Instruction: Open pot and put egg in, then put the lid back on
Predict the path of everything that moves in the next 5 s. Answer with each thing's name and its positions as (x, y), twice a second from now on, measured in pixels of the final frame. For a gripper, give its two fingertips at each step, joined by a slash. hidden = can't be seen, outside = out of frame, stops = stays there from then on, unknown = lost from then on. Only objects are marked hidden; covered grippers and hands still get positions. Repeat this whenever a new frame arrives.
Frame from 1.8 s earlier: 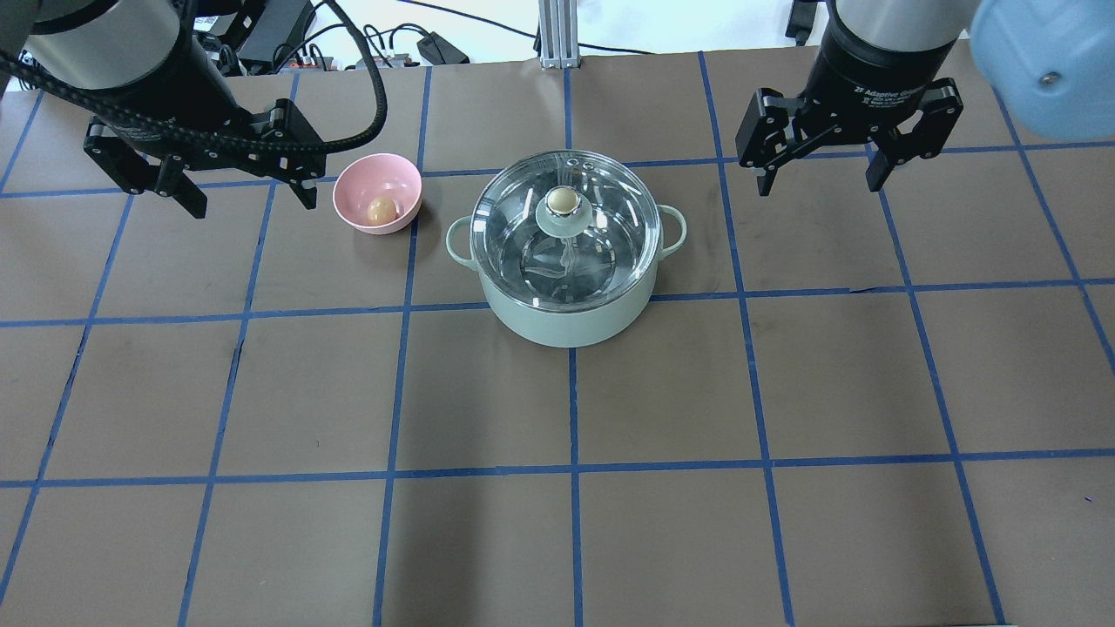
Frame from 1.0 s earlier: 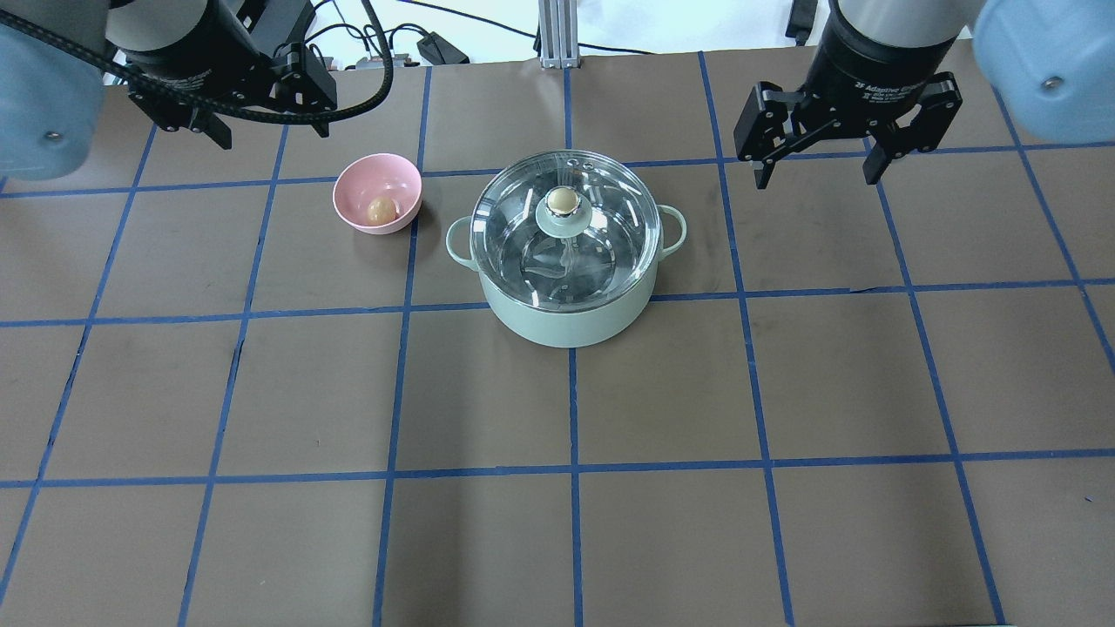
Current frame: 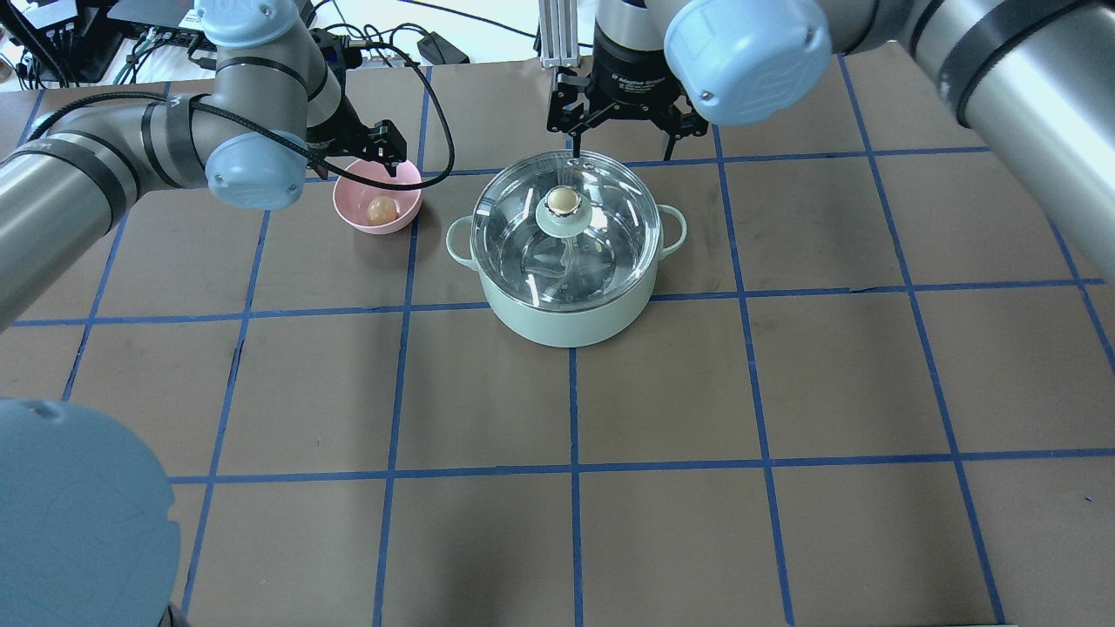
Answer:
glass pot lid with knob: (564, 228) (564, 228) (564, 228) (564, 228) (564, 228) (565, 229) (568, 230) (590, 211) (676, 178) (754, 172) (818, 184)
brown egg: (382, 211) (382, 211) (382, 211) (382, 211) (382, 211) (382, 211) (382, 211) (380, 209) (380, 209) (368, 182) (420, 169)
robot's left gripper: (329, 173)/(392, 170) (346, 179)/(404, 177) (351, 189)/(408, 189) (353, 190)/(408, 192) (355, 195)/(409, 196) (360, 200)/(409, 202) (364, 205)/(408, 207) (368, 206)/(405, 209) (372, 206)/(400, 209) (359, 178)/(389, 179) (390, 153)/(423, 152)
robot's right gripper: (582, 154)/(664, 157) (540, 173)/(614, 178) (539, 193)/(609, 198) (543, 202)/(608, 206) (539, 205)/(604, 209) (546, 211)/(597, 214) (553, 211)/(590, 213) (564, 192)/(605, 194) (656, 151)/(702, 154) (748, 135)/(797, 139) (793, 154)/(845, 157)

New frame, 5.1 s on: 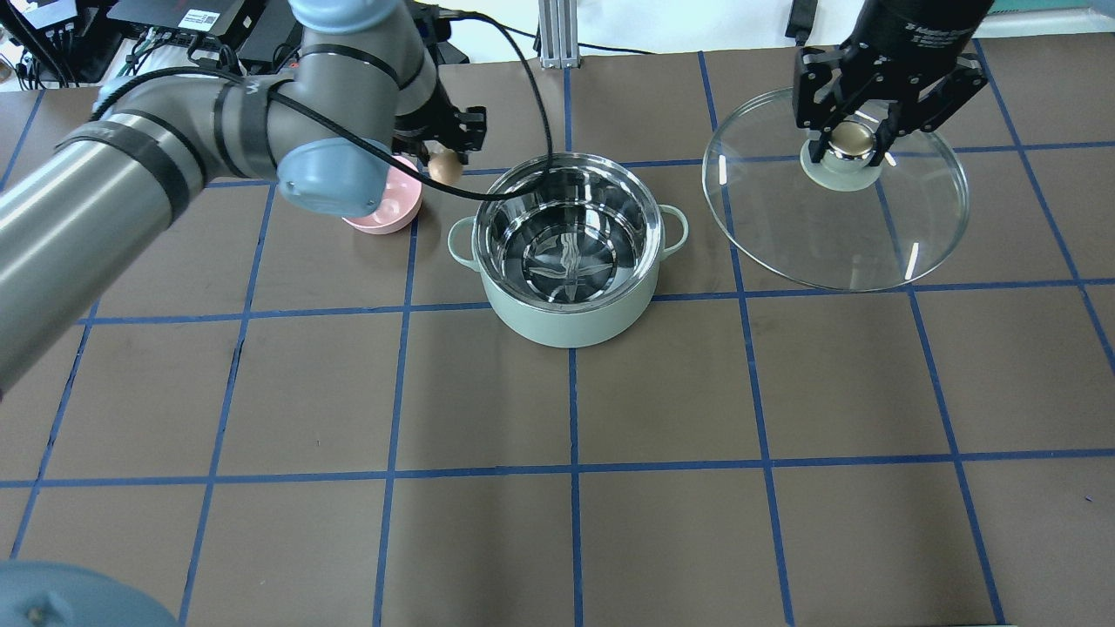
glass pot lid with knob: (836, 190) (890, 199) (895, 201) (888, 202) (856, 197) (764, 195) (661, 204) (602, 219) (576, 226) stops
brown egg: (444, 167) (569, 226) (595, 264) (598, 281) (604, 283) stops
robot's left gripper: (430, 159)/(463, 156) (551, 217)/(585, 213) (581, 255)/(614, 253) (557, 232)/(622, 230) (464, 195)/(539, 182) (328, 236)/(415, 221) (301, 249)/(392, 237) (284, 242)/(377, 235) stops
robot's right gripper: (816, 157)/(868, 159) (871, 167)/(925, 165) (875, 171)/(929, 168) (877, 173)/(931, 169) (864, 171)/(918, 167) (751, 170)/(798, 161) (638, 188)/(679, 177) (587, 205)/(625, 193) (561, 215)/(597, 204) (557, 218)/(593, 207) (557, 222)/(592, 211)

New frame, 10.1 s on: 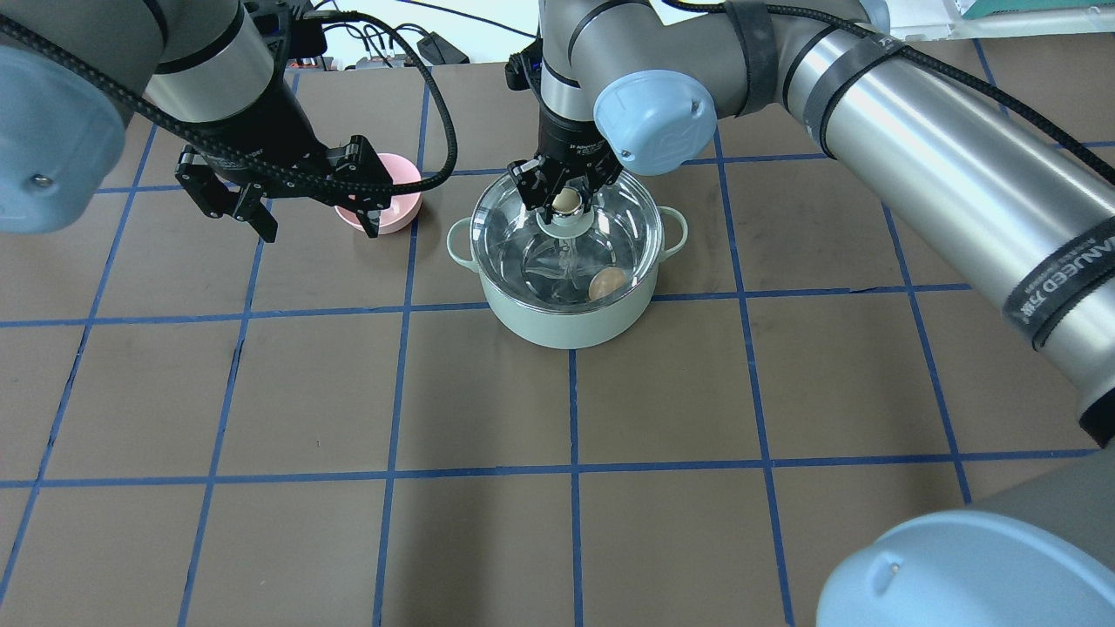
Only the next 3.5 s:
robot's right gripper: (551, 221)/(585, 210) (551, 219)/(585, 207) (541, 217)/(590, 200) (548, 206)/(615, 183) (679, 146)/(761, 131) (796, 129)/(893, 126) (802, 136)/(900, 133) (801, 143)/(897, 140)

